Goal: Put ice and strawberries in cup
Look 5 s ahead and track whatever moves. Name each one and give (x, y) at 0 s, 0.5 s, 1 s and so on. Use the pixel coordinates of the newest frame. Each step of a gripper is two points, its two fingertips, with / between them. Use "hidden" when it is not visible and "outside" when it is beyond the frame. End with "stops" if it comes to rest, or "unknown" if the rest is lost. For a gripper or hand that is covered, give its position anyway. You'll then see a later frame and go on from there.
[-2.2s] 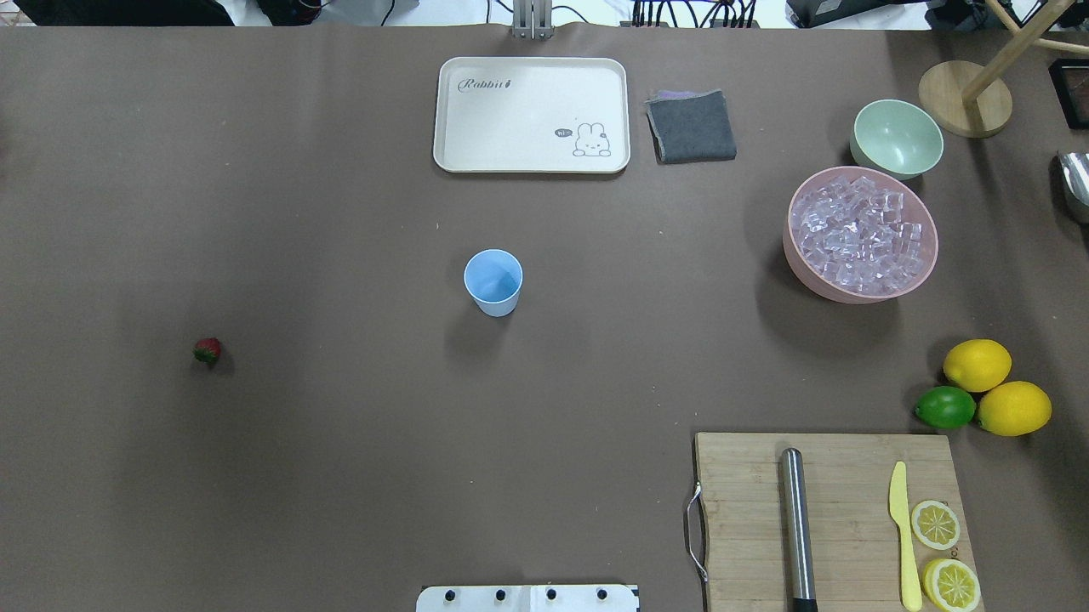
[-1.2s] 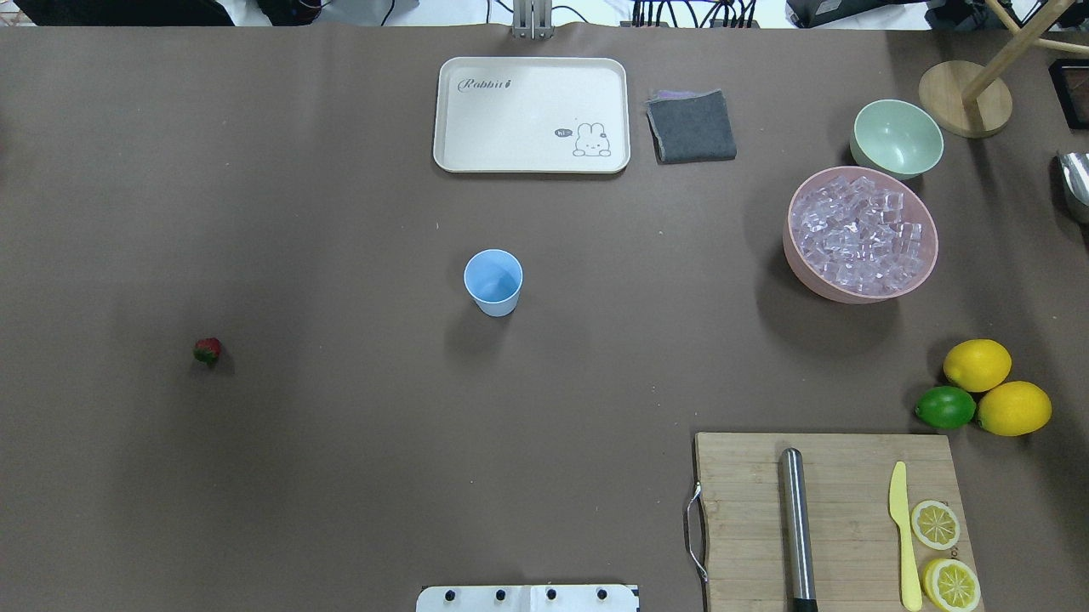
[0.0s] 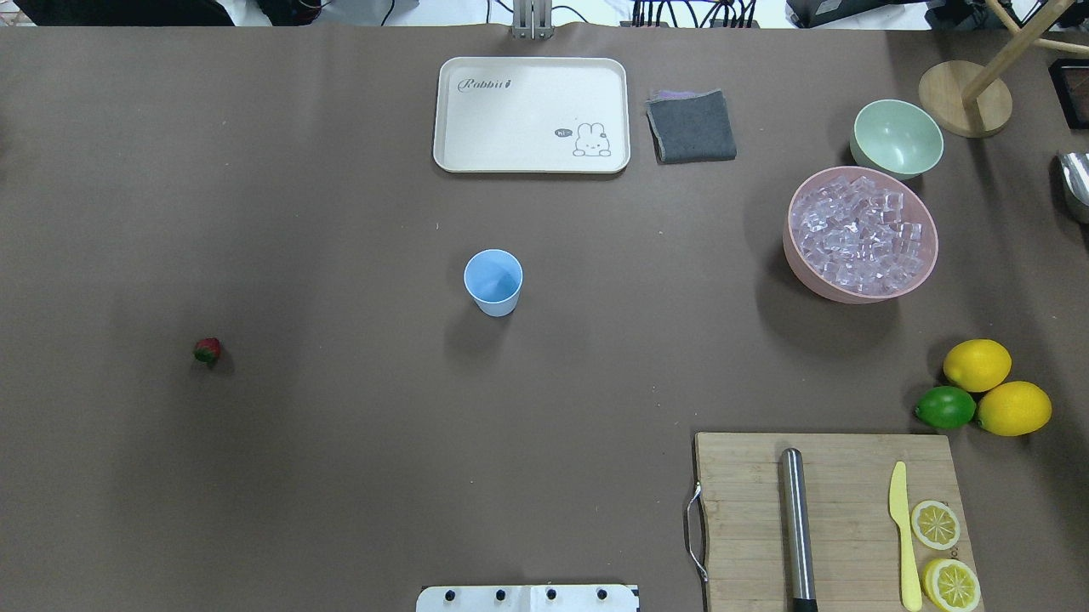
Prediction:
right gripper: outside outside outside outside outside outside outside outside (945, 178)/(950, 191) (889, 182)/(894, 196) (841, 186)/(847, 199)

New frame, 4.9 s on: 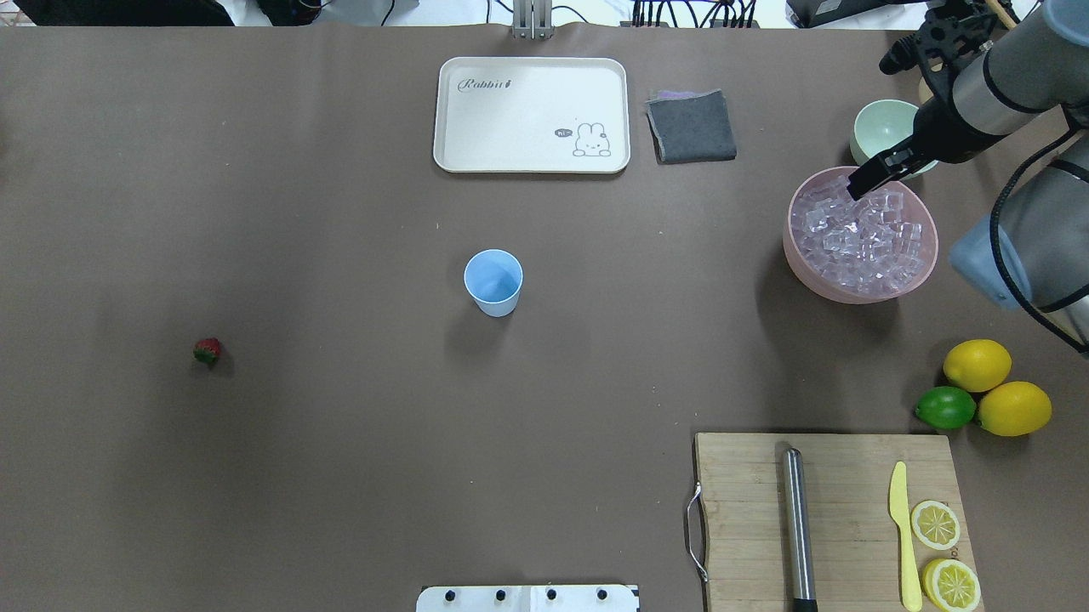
clear ice cube: (815, 224) (815, 224) (815, 224) (815, 224) (815, 224) (815, 224) (815, 224) (824, 217) (817, 205) (755, 191) (601, 251)
right gripper: (849, 185)/(854, 199) (822, 191)/(830, 205) (806, 211)/(815, 228) (802, 212)/(811, 229) (797, 212)/(807, 231) (796, 216)/(808, 235) (804, 217)/(814, 233) (814, 209)/(826, 224) (808, 198)/(818, 212) (742, 188)/(753, 199) (587, 252)/(611, 255)

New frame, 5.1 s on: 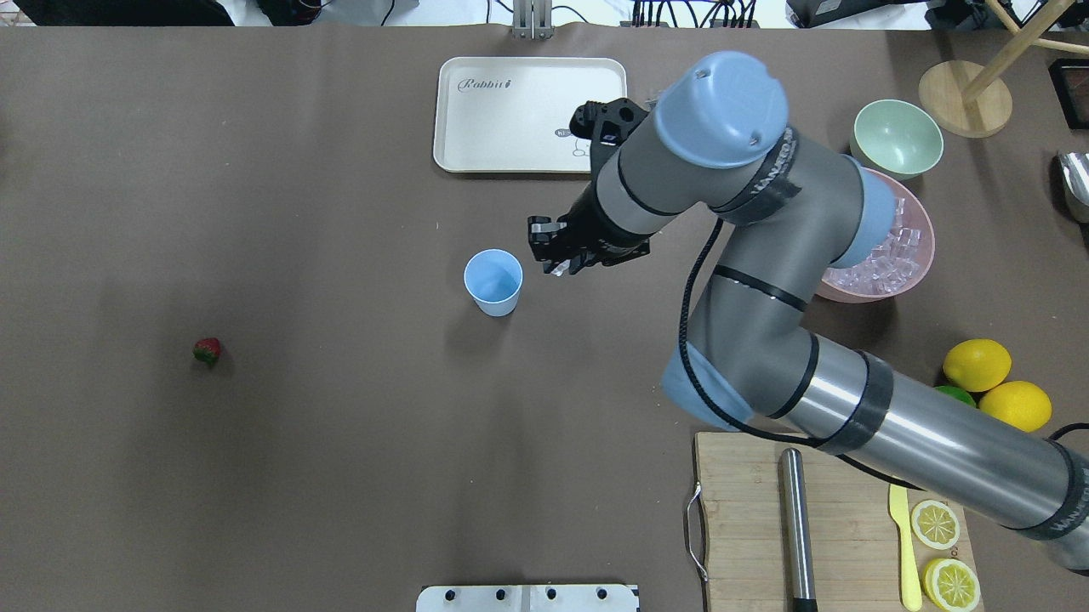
clear ice cube: (560, 267) (515, 270) (498, 270) (498, 284) stops
right gripper: (546, 269)/(573, 270) (505, 272)/(532, 275) (473, 264)/(515, 269) (459, 261)/(523, 271) (535, 235)/(610, 242) (659, 200)/(734, 200) (771, 170)/(845, 165) (829, 162)/(901, 166) (861, 161)/(919, 171) (866, 177)/(903, 171) (869, 188)/(893, 172)

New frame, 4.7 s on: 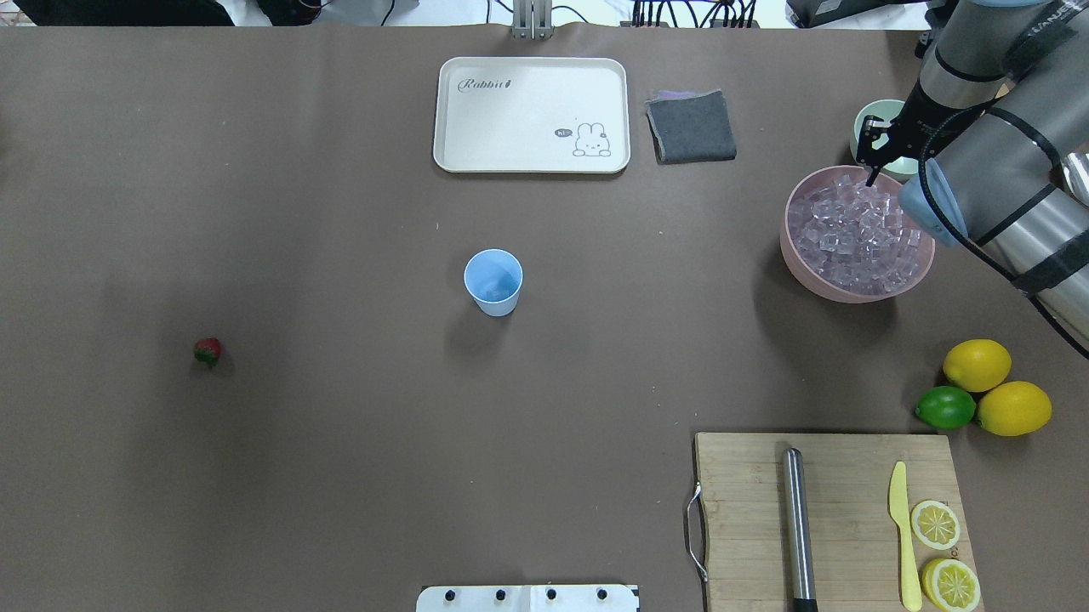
clear ice cube: (868, 190) (868, 190) (868, 190) (870, 191) (875, 192) (880, 194) (885, 174) (884, 156) (767, 178) (616, 243) (546, 264)
right gripper: (868, 185)/(897, 170) (870, 190)/(891, 174) (865, 196)/(883, 179) (864, 200)/(879, 182) (875, 203)/(881, 183) (885, 205)/(883, 184) (881, 180)/(893, 172) (872, 156)/(896, 161) (756, 176)/(779, 178) (607, 242)/(628, 243) (535, 264)/(557, 264)

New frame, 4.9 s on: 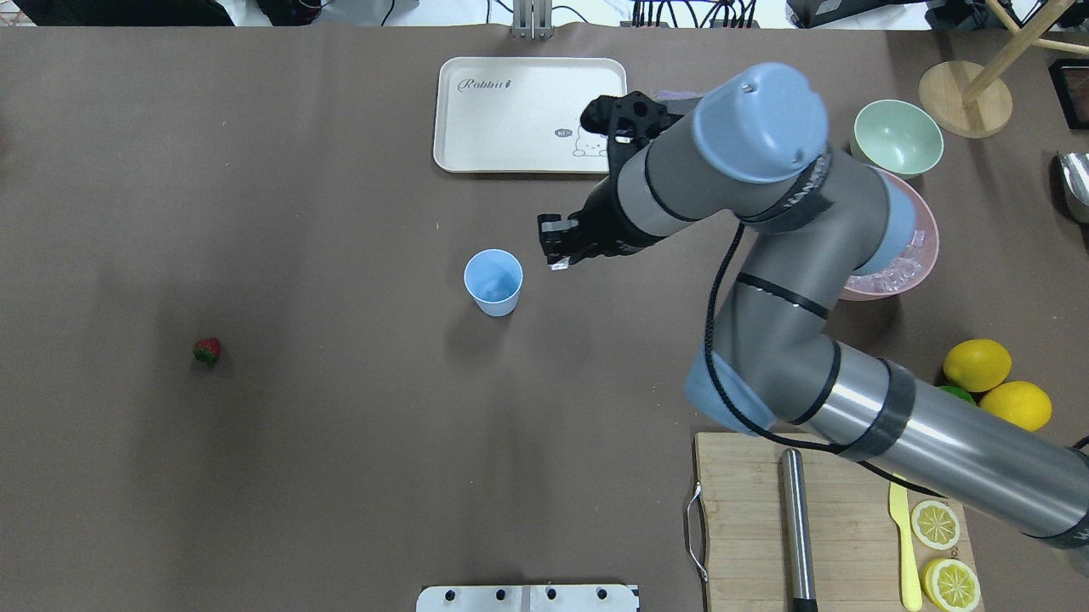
clear ice cube: (560, 262) (511, 271) (499, 273) (499, 291) stops
right gripper: (550, 262)/(572, 262) (499, 271)/(523, 271) (486, 272)/(511, 272) (466, 274)/(522, 275) (556, 189)/(624, 203) (753, 153)/(819, 162) (858, 173)/(925, 180) (845, 208)/(913, 209) (822, 237)/(891, 234) (816, 240)/(883, 237) (820, 246)/(878, 243)

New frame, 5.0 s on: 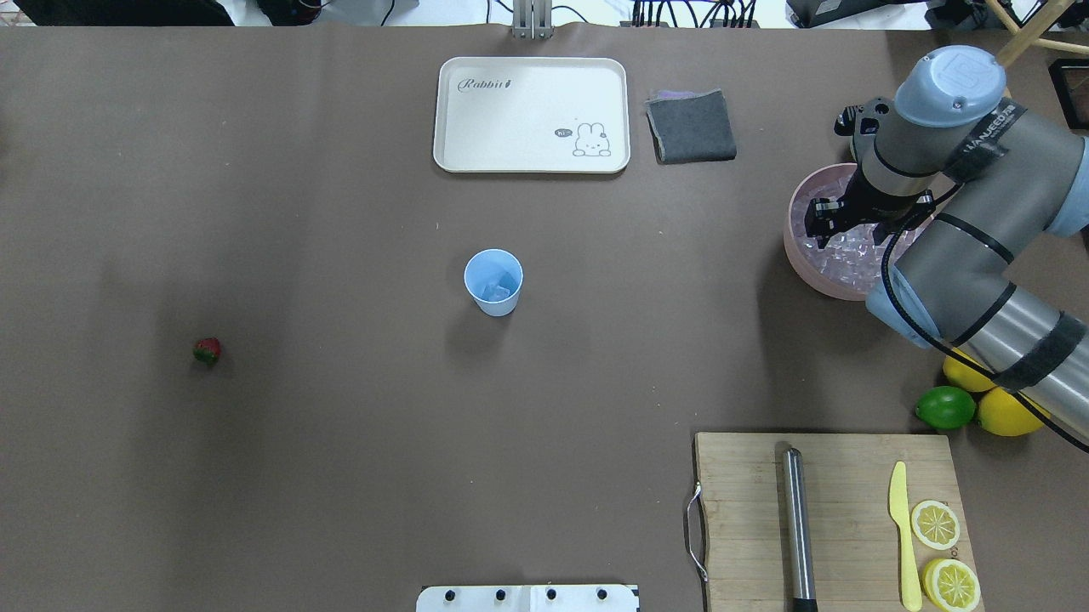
clear ice cube: (851, 238) (852, 237) (856, 229) (825, 192) (714, 183) (570, 228) (512, 242) (504, 257) (498, 273) (493, 282) (493, 282)
right gripper: (820, 247)/(878, 243) (828, 243)/(874, 240) (837, 235)/(875, 231) (805, 197)/(843, 194) (692, 184)/(731, 186) (548, 226)/(587, 233) (491, 239)/(529, 246) (482, 254)/(519, 261) (473, 256)/(524, 266) (481, 225)/(554, 244) (621, 175)/(694, 194)

